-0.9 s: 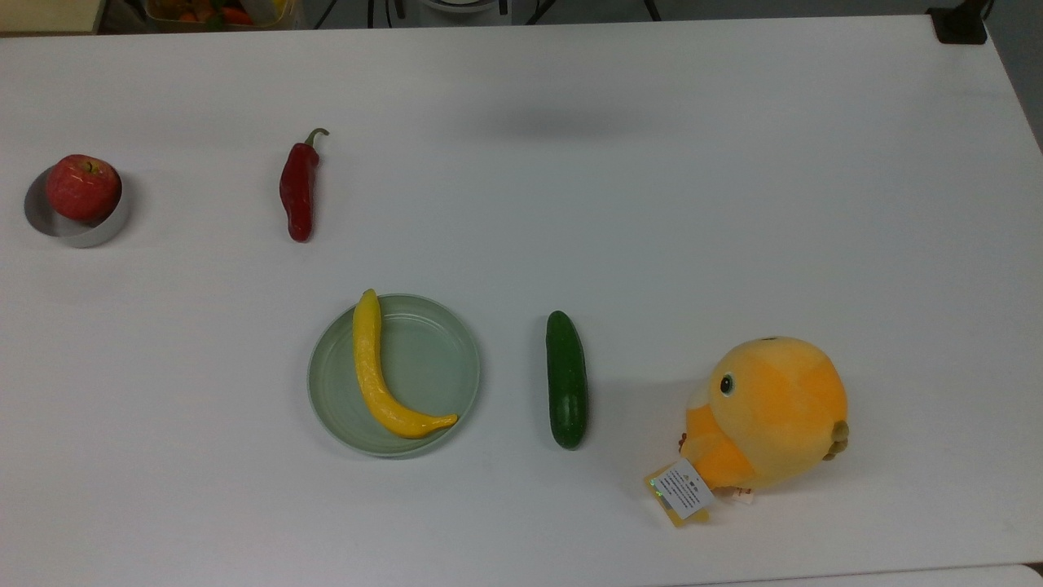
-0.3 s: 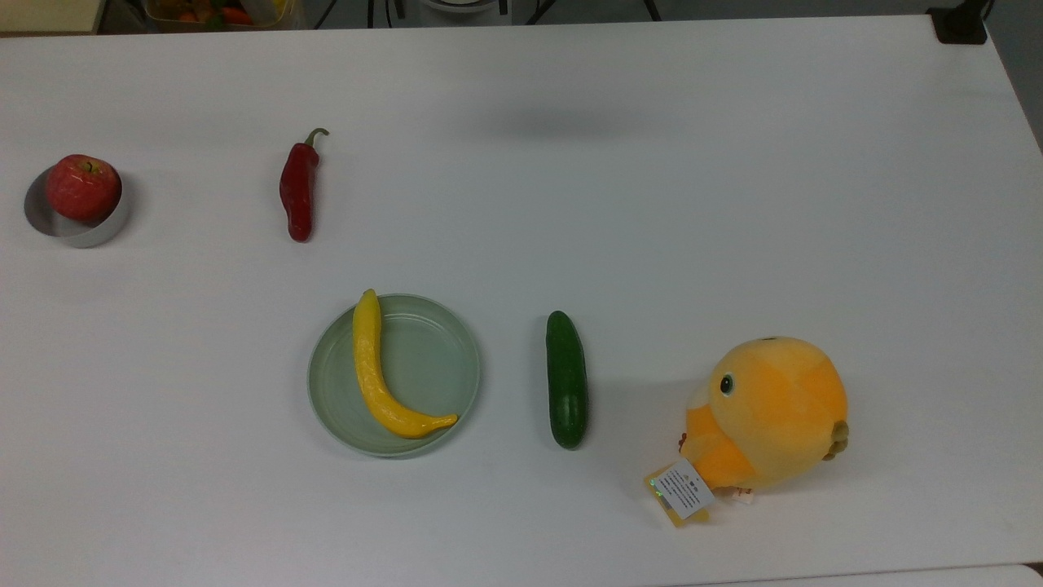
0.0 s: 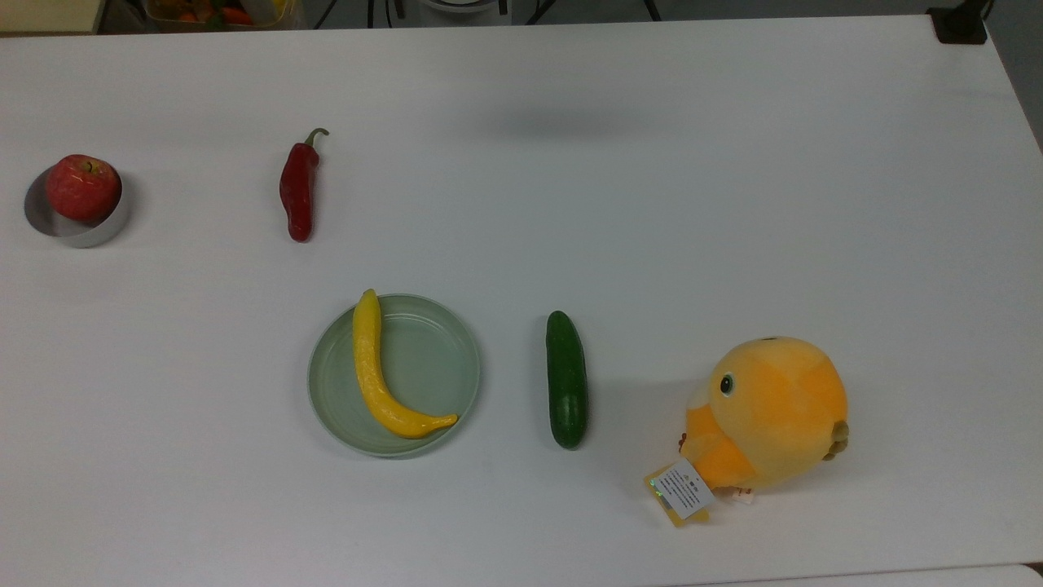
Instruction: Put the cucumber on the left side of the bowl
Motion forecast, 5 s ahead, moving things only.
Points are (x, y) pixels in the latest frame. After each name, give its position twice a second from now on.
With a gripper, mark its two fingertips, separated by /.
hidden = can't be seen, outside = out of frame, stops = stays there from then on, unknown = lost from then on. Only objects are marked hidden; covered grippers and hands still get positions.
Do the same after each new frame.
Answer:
green cucumber: (566, 380) (566, 380) (566, 380) (566, 380) (566, 380) (566, 380) (566, 380) (566, 380) (563, 383) (559, 383) (478, 319)
black two-finger robot gripper: (402, 18)/(504, 15) (387, 19)/(490, 13) (408, 35)/(508, 26) (450, 109)/(546, 95) (513, 224)/(612, 212) (533, 333)/(621, 334) (527, 372)/(607, 377) (528, 381)/(600, 385) (535, 386)/(589, 390) (535, 388)/(580, 392) (452, 322)/(503, 333)

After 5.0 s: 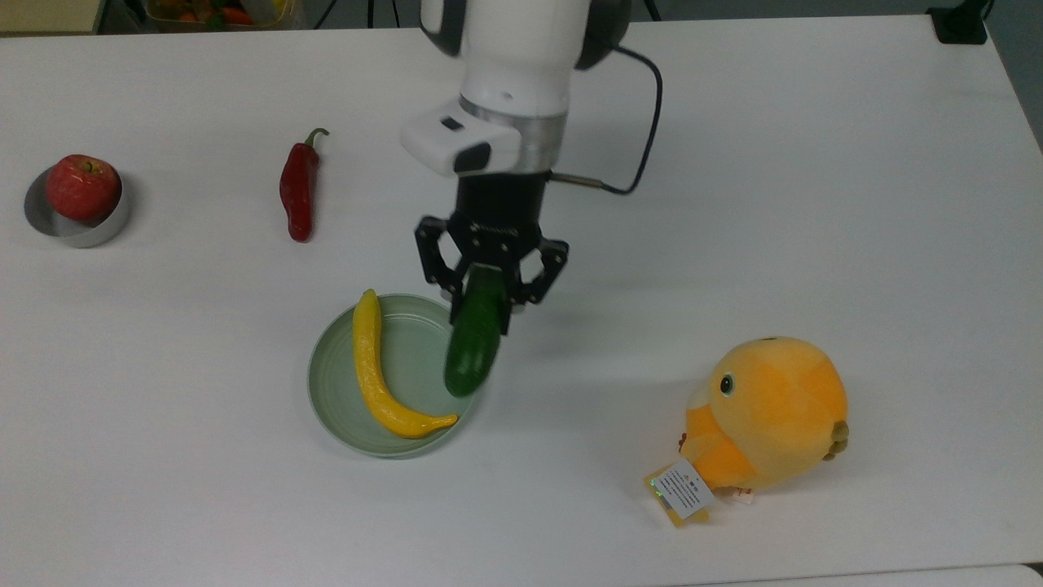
green cucumber: (479, 320) (389, 197) (258, 110) (181, 79) (154, 120) (153, 167) (156, 184) stops
black two-finger robot gripper: (453, 323)/(504, 334) (364, 202)/(417, 213) (235, 117)/(289, 118) (160, 87)/(210, 81) (134, 126)/(180, 121) (132, 170)/(176, 167) (123, 178)/(186, 174) (108, 159)/(189, 154) outside outside outside

